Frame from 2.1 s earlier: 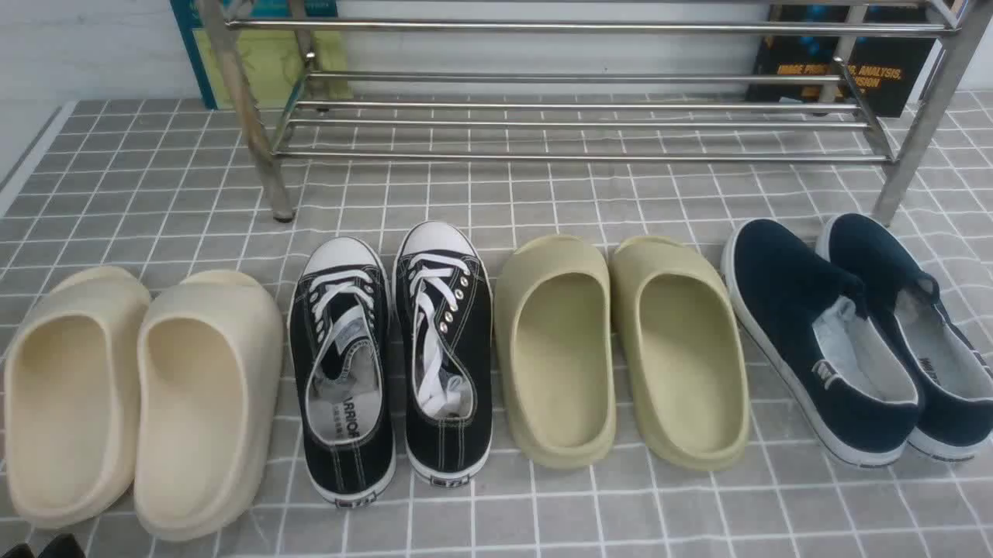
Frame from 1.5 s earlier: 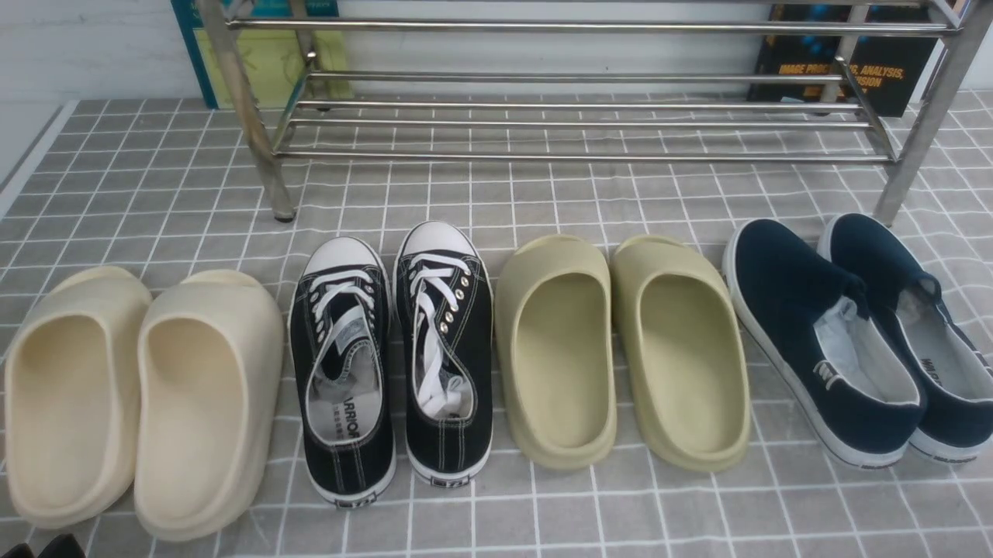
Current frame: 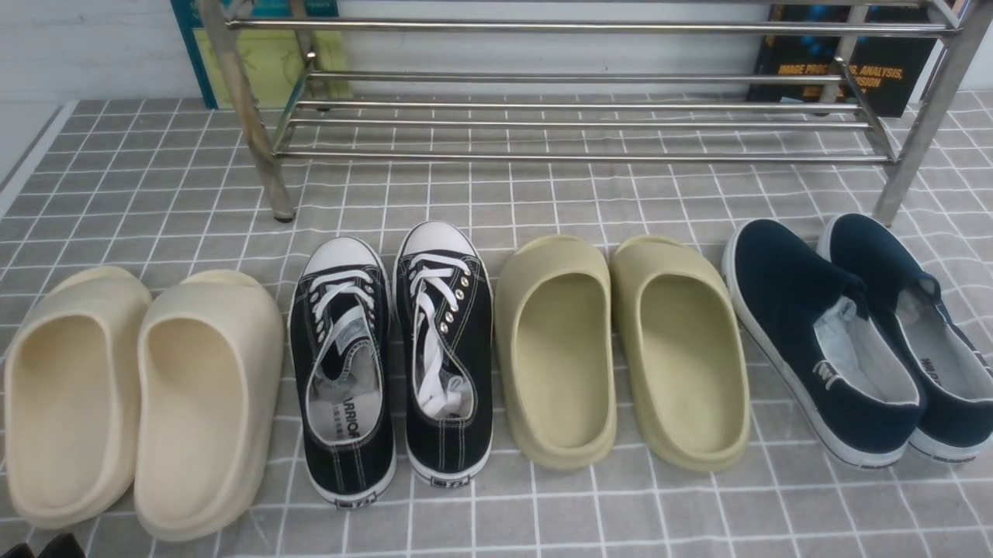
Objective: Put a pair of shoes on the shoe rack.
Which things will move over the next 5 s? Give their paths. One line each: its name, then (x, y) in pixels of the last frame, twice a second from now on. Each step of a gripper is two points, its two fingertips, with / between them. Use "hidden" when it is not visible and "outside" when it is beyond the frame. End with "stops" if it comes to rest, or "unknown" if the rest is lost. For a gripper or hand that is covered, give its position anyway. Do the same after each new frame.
black lace-up sneaker: (343, 372) (343, 372) (343, 372) (343, 372) (343, 372) (343, 372) (343, 372) (343, 372) (341, 373) (337, 327) (340, 232)
robot's left gripper: outside/(85, 556) (59, 556)/(97, 547) (135, 516)/(130, 490) (135, 496)/(120, 469) (82, 402)/(82, 402) (95, 379)/(96, 379) (267, 392)/(321, 399) (305, 416)/(348, 418) (322, 425)/(322, 425) (291, 372)/(291, 372) (277, 222)/(278, 222)

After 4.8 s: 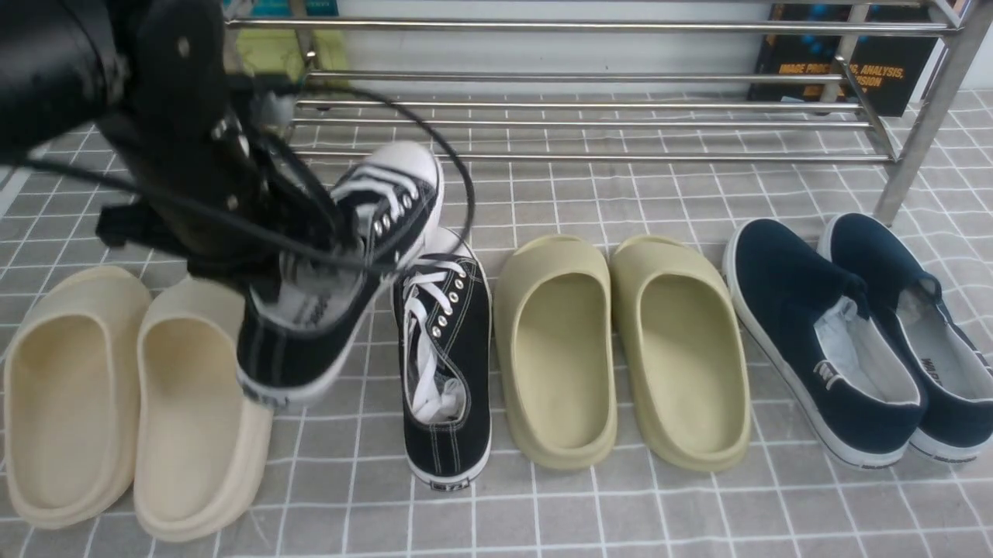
black lace-up sneaker: (338, 274) (341, 183) (364, 143) (363, 111) (364, 111) (366, 121) (366, 121) (368, 116) (374, 96) stops
robot's left gripper: (281, 293)/(281, 293) (291, 185)/(291, 185) (330, 156)/(330, 156) (337, 127)/(337, 127) (334, 125)/(339, 124) (290, 95)/(318, 91) (306, 163)/(306, 163) (348, 194)/(348, 194) (358, 168)/(358, 168) (273, 53)/(273, 53) (219, 126)/(219, 126)

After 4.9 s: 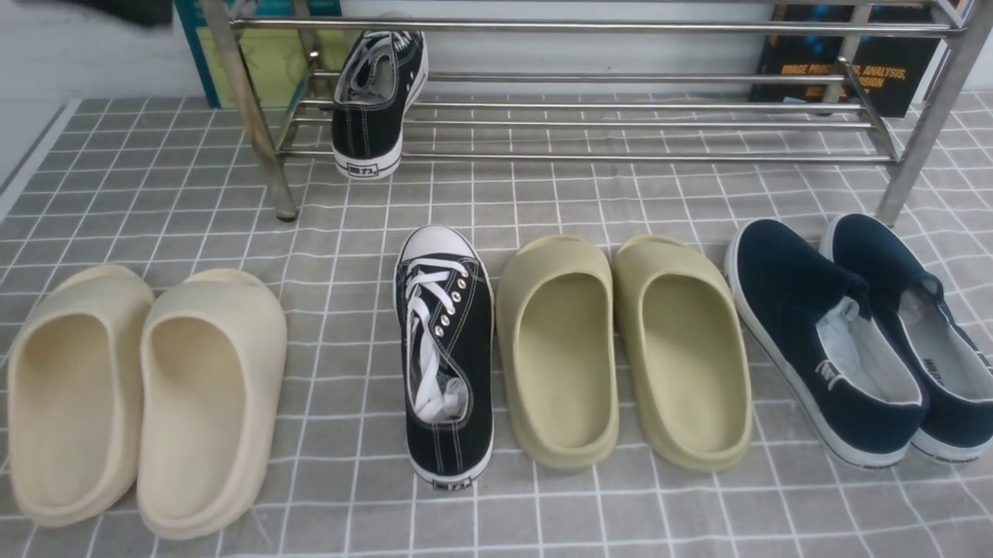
black lace-up sneaker: (442, 358) (442, 358) (442, 358) (441, 340) (435, 250) (440, 161) (452, 103) stops
robot's left gripper: (190, 36)/(190, 36) (366, 374)/(366, 374) (397, 381)/(441, 380) (416, 391)/(416, 391) (432, 212)/(432, 212) (415, 170)/(415, 170) (443, 103)/(443, 103) (420, 85)/(432, 79) (398, 70)/(418, 63) (427, 211)/(428, 211) (466, 176)/(466, 176)

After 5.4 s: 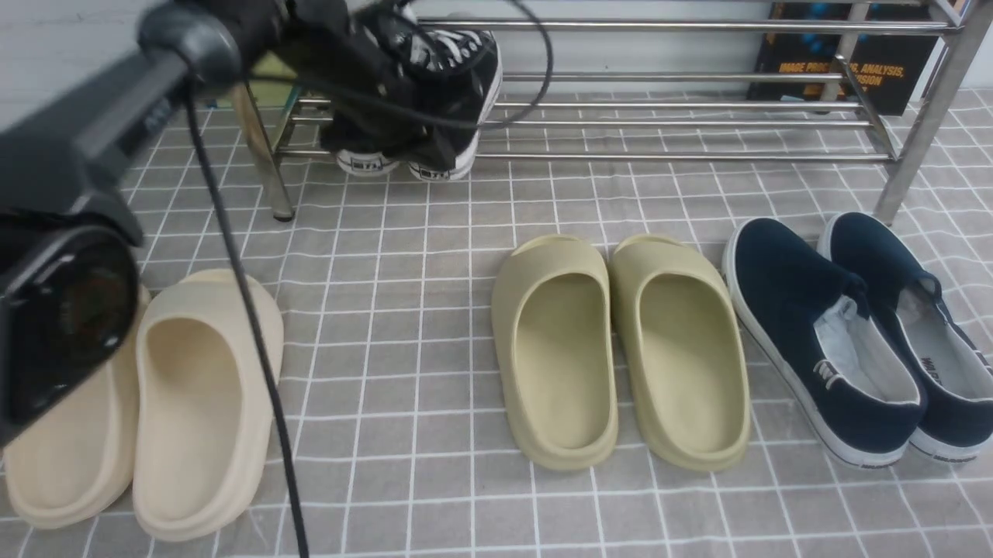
robot's left gripper: (459, 160)/(459, 160) outside outside outside outside (64, 509)/(64, 509) outside outside stops

